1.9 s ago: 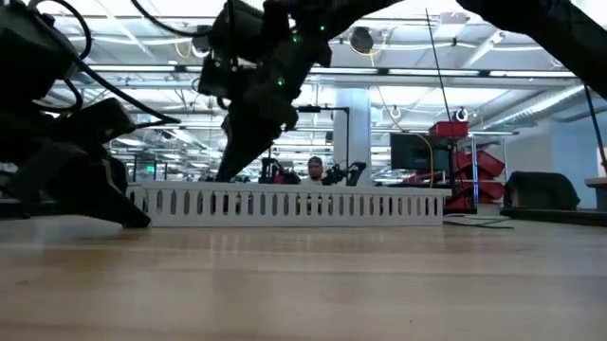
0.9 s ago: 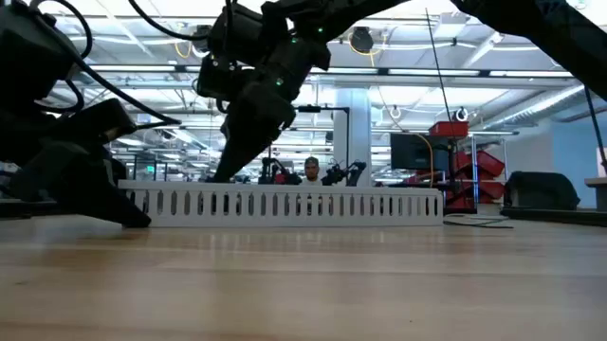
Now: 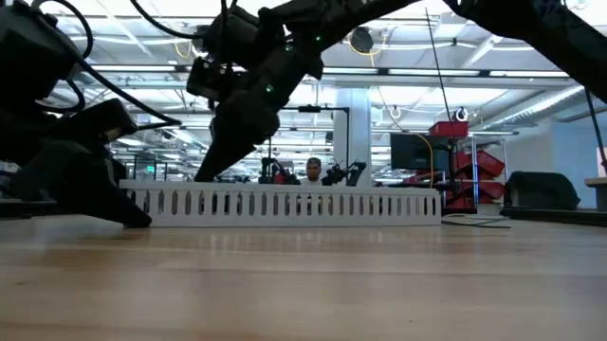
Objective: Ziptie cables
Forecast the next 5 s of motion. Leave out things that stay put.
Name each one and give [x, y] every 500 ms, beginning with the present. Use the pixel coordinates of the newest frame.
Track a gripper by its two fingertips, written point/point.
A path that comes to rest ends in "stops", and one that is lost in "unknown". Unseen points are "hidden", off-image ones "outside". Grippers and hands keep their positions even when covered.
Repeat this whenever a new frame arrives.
white slotted cable duct: [283, 206] [283, 206] [284, 206] [284, 206] [287, 206] [295, 207] stops
white cable duct cover: [279, 189] [279, 189] [280, 189] [280, 189] [284, 188] [292, 188] [299, 188] stops
bundle of thin cables: [368, 220] [368, 220] [368, 220] [368, 220] [375, 221] [387, 222] stops
left gripper: [150, 223]/[145, 212] [150, 223]/[145, 212] [150, 223]/[145, 212] [150, 223]/[145, 212] [150, 223]/[146, 212] [153, 224]/[150, 212] [158, 224]/[155, 212] stops
right gripper: [194, 183]/[199, 183] [212, 183]/[217, 183] [158, 167]/[163, 168] [175, 179]/[180, 180] [183, 173]/[188, 173] [145, 164]/[150, 165] [128, 175]/[133, 177] [147, 174]/[151, 174] [172, 160]/[176, 161] [180, 177]/[184, 177] [199, 178]/[204, 178]

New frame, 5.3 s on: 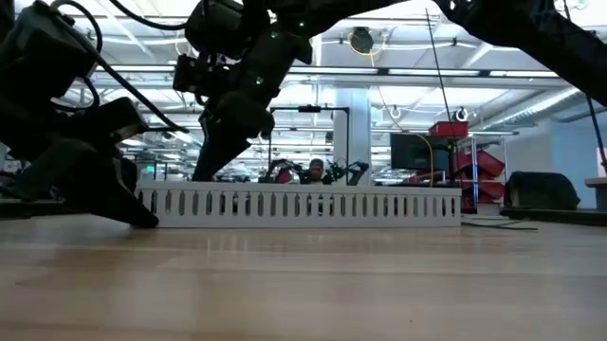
left gripper: [156, 224]/[155, 212] [150, 224]/[156, 212] [165, 167]/[158, 159] [159, 10]/[144, 0] [152, 50]/[142, 23] [148, 83]/[137, 55] [148, 96]/[136, 70] stops
right gripper: [193, 181]/[197, 181] [199, 154]/[204, 155] [302, 108]/[307, 108] outside [466, 17]/[472, 9] [456, 51]/[461, 41] [454, 73]/[461, 63] stops

